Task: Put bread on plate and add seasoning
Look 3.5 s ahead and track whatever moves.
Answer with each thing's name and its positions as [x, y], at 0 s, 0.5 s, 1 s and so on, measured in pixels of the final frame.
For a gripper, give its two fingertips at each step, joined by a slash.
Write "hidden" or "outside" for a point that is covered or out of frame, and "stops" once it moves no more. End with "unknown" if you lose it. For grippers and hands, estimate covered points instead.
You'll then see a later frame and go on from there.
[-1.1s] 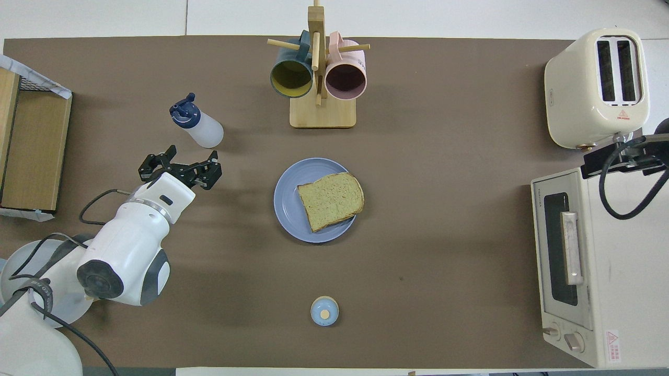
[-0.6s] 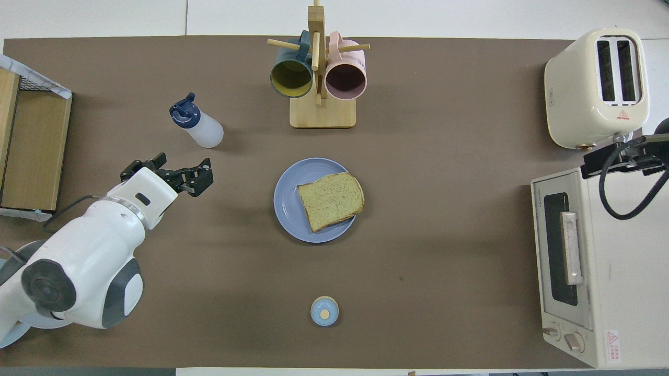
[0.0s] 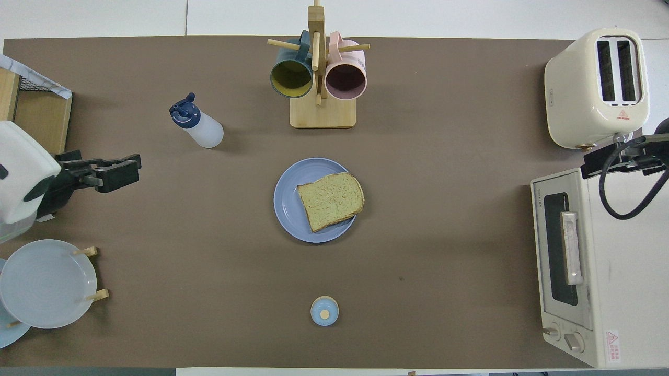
robot's left gripper: [133, 159]/[77, 156] [81, 176]/[13, 174] [51, 203]/outside [67, 189]/[7, 196] [75, 167]/[18, 174] [82, 165]/[25, 171] [76, 162]/[16, 168] [76, 161]/[16, 167]

